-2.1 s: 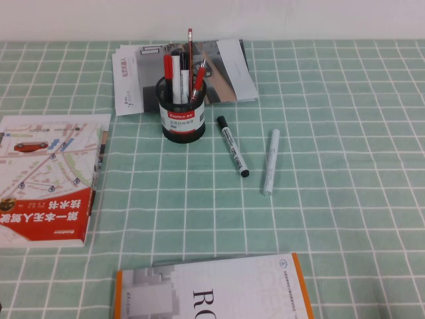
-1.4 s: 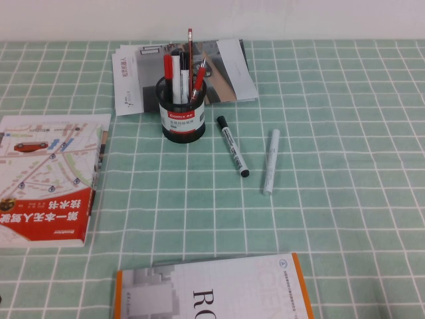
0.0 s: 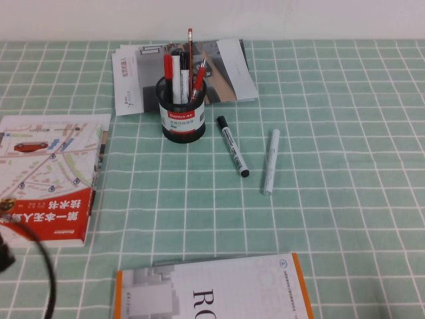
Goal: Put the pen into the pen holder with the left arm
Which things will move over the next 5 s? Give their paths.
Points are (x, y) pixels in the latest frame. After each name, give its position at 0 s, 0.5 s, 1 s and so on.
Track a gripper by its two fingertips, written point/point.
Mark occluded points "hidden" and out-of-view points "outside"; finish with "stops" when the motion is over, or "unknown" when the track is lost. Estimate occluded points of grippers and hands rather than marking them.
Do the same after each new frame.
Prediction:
white marker with black cap: (233, 146) (233, 146) (233, 146) (233, 146) (233, 146) (233, 146) (238, 142) (247, 136) (248, 99) (217, 40) (176, 30)
robot's left gripper: outside (95, 170)/(95, 170) (219, 152)/(219, 152) (239, 154)/(258, 156) (233, 156)/(256, 157) (227, 156)/(250, 158) (227, 164)/(238, 165) (220, 173)/(227, 175) (245, 136)/(251, 139) (199, 75)/(206, 78) (171, 65)/(177, 66)

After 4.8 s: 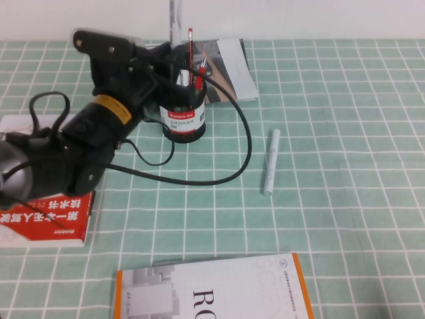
white marker with black cap: (176, 25) (177, 37) (179, 47) (183, 65) (188, 84) (189, 91) stops
robot's left gripper: (174, 51)/(181, 52) (176, 69)/(182, 70) (177, 80)/(183, 81) (169, 88)/(189, 90) (166, 67)/(173, 69) (111, 98)/(111, 98) (90, 182)/(90, 182) (41, 179)/(41, 179) outside outside outside

